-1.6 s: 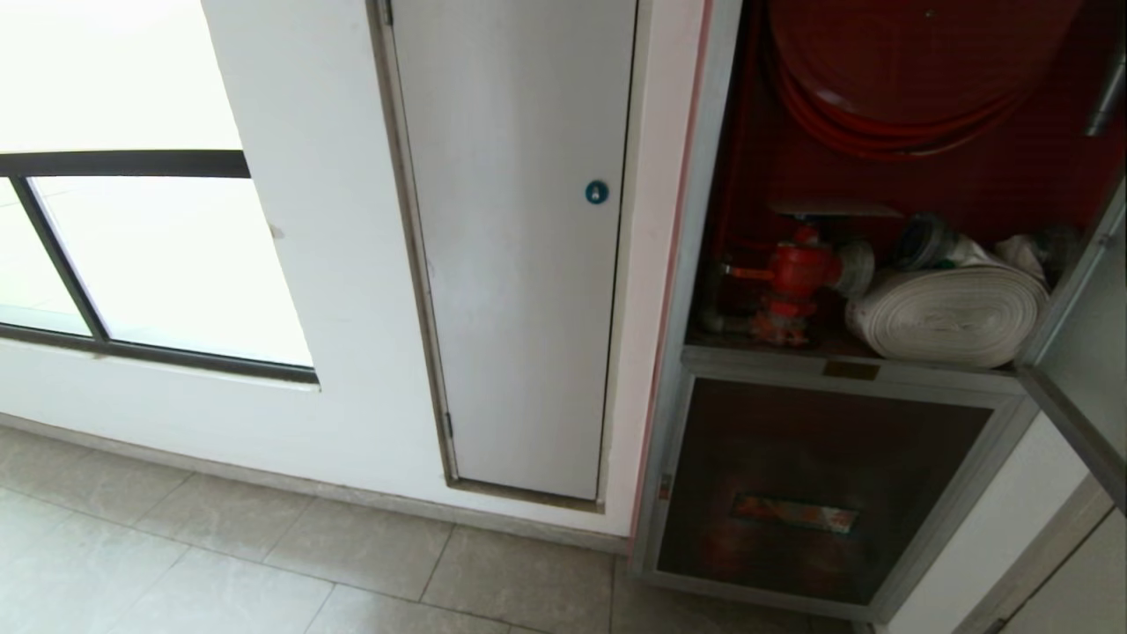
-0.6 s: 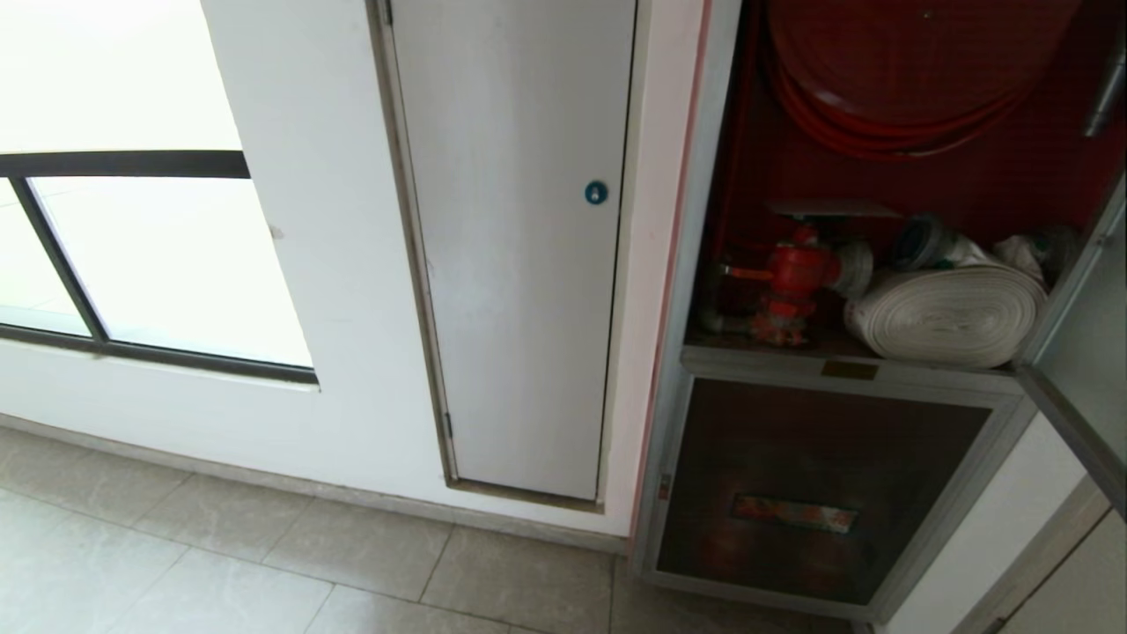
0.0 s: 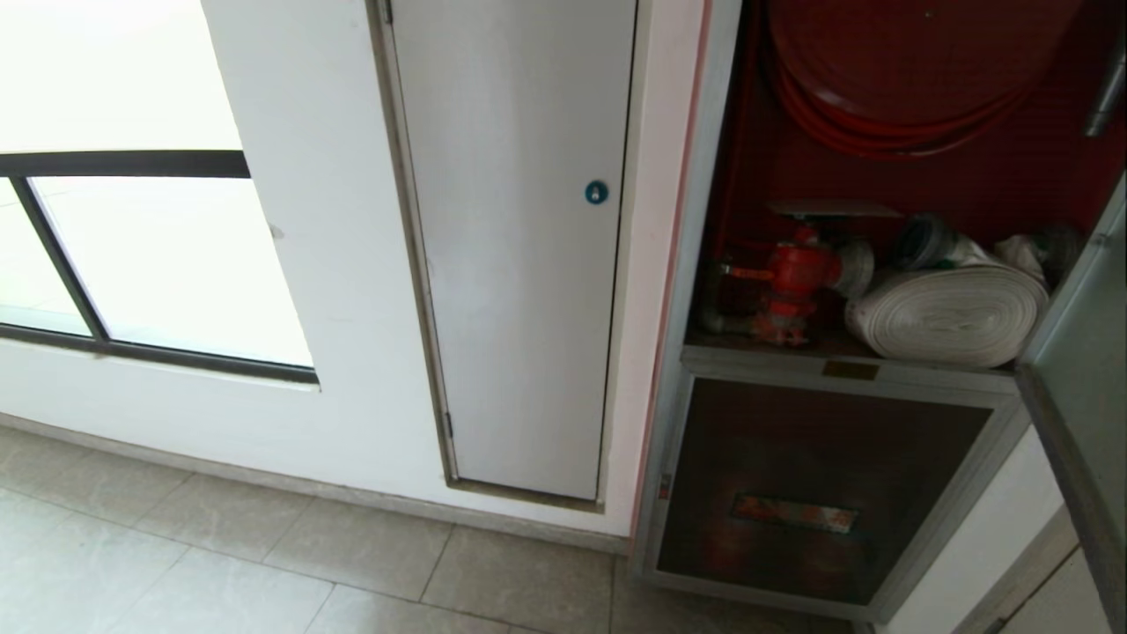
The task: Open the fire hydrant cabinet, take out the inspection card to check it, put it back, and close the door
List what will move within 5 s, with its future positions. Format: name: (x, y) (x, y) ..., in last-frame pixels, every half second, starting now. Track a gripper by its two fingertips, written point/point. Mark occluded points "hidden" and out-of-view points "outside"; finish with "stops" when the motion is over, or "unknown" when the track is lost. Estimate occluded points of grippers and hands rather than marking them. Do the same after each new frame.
metal-framed glass cabinet door: (1088, 379) (1067, 373) (1045, 367) (1010, 301) (973, 225) (939, 200) (924, 191) stops
robot's right gripper: outside outside outside (1107, 194)/(1108, 195) (959, 189)/(960, 190) (879, 180)/(880, 180) (847, 191)/(848, 192) (837, 210)/(838, 210) (875, 215)/(876, 215) (961, 220)/(962, 221) outside

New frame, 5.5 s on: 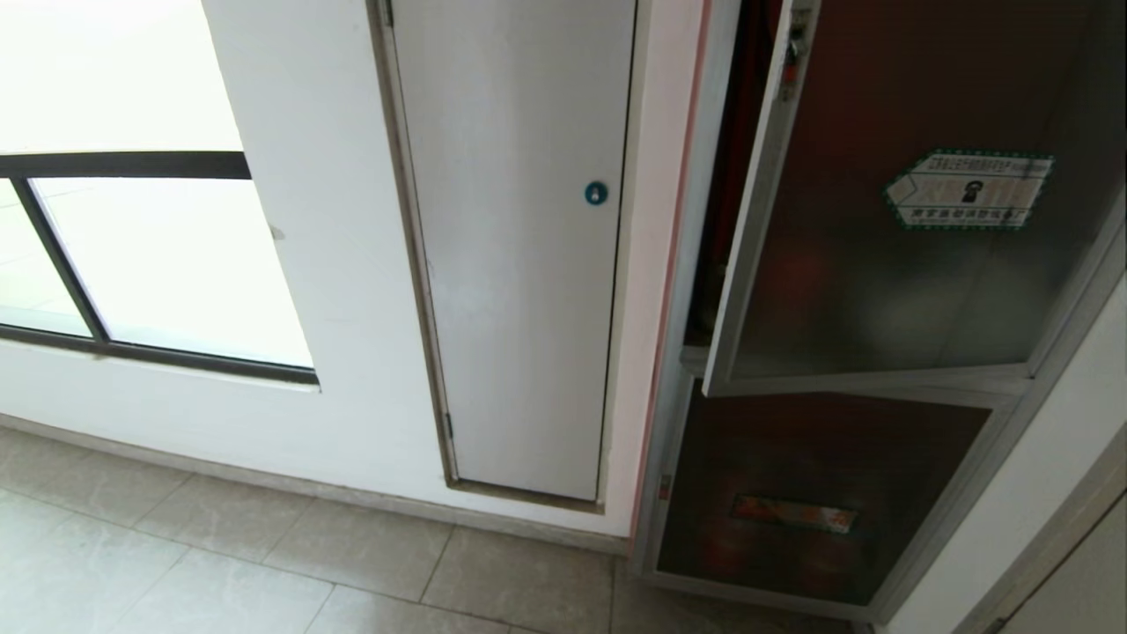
metal-framed glass cabinet door: (921, 190) (921, 190) (921, 190) (921, 190) (921, 190) (921, 190) (939, 206) (967, 234) (995, 304) (1024, 382) (1054, 524)

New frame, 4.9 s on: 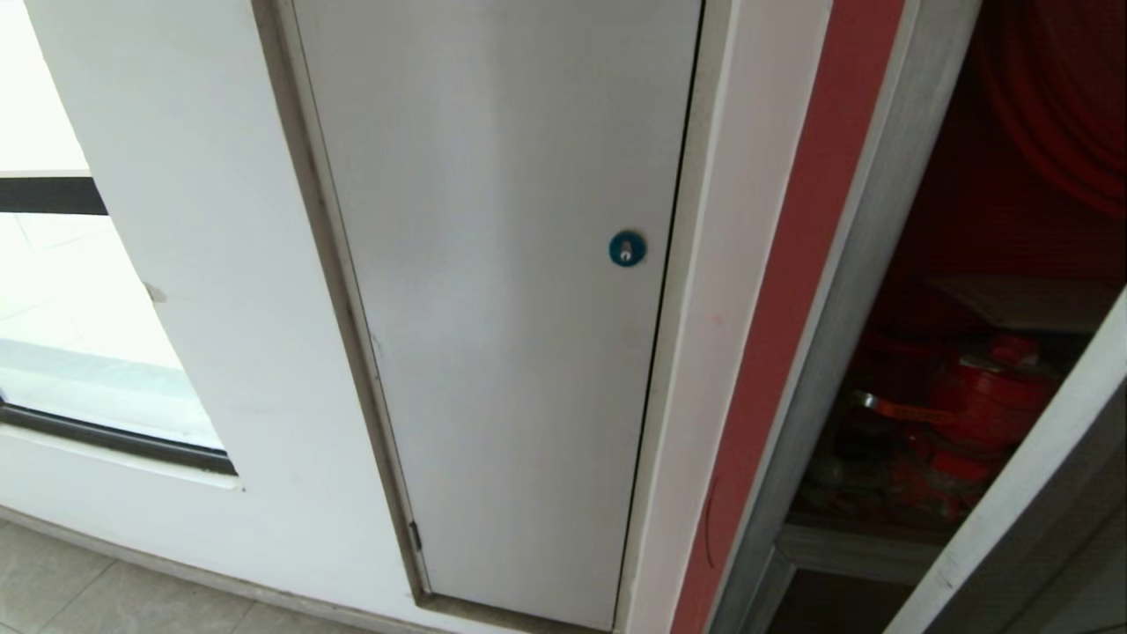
metal-framed glass cabinet door: (1053, 521) (1056, 530) (1057, 532) (1057, 532) (1057, 532) (1057, 532) (1057, 532) (1046, 492) (1028, 426) (1010, 360) (999, 333)
robot's right gripper: outside outside outside outside outside outside outside outside (1080, 281)/(1081, 281) (999, 239)/(1000, 239) (951, 238)/(953, 238)

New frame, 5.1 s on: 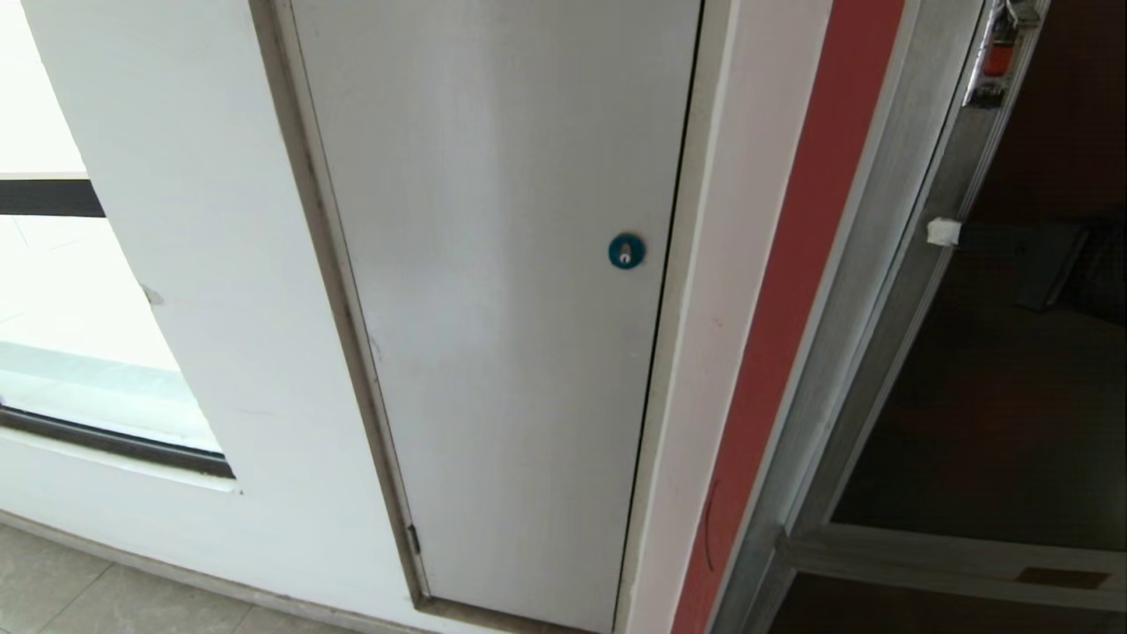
robot's right gripper: (946, 238)/(947, 238) (934, 239)/(936, 239) (933, 242)/(934, 242) (951, 248)/(953, 248) (1030, 184)/(1032, 184) outside outside outside outside outside outside

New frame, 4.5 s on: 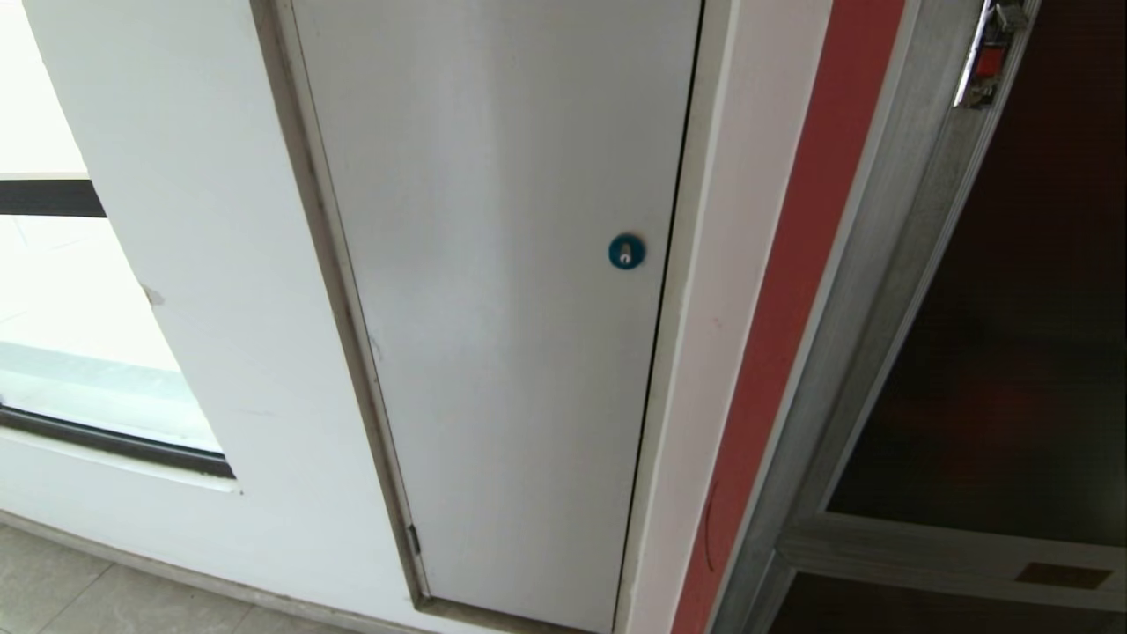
robot's right gripper: outside outside outside outside outside outside (1032, 8)/(1034, 9) (1019, 40)/(1021, 41) (1002, 77)/(1004, 78) (1008, 87)/(1009, 88) (1067, 57)/(1069, 58)

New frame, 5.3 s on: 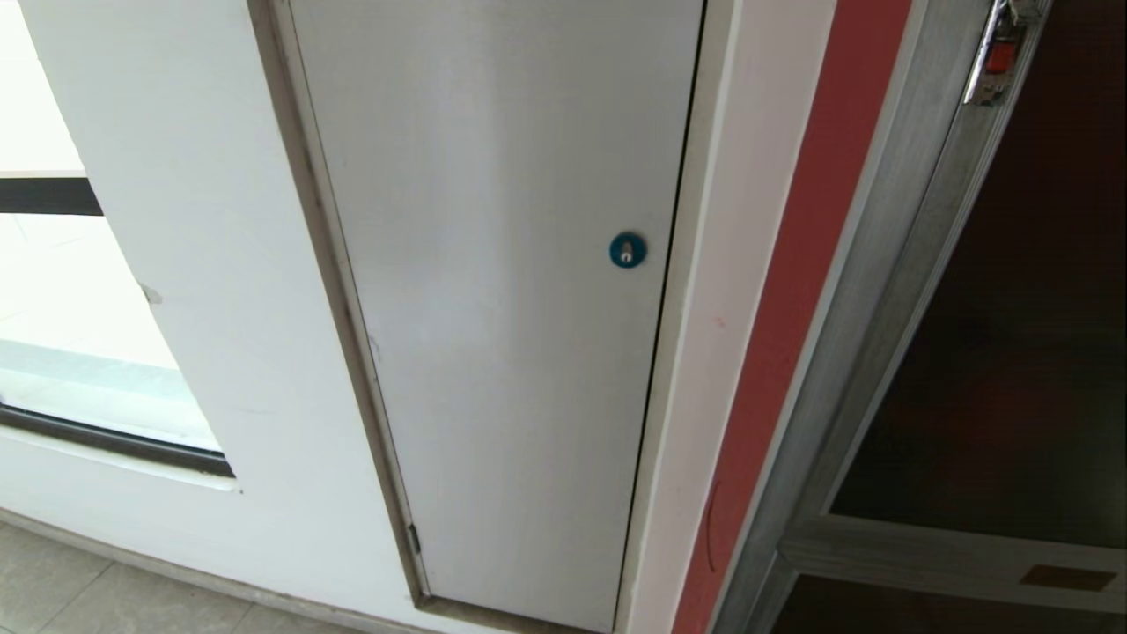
robot's right gripper: outside outside (1033, 1)/(1035, 1) (1027, 8)/(1029, 9) (1017, 26)/(1019, 27) (1010, 48)/(1011, 49) (1017, 48)/(1018, 49) (1023, 43)/(1025, 44) (1050, 15)/(1052, 16) outside (1056, 10)/(1058, 11)

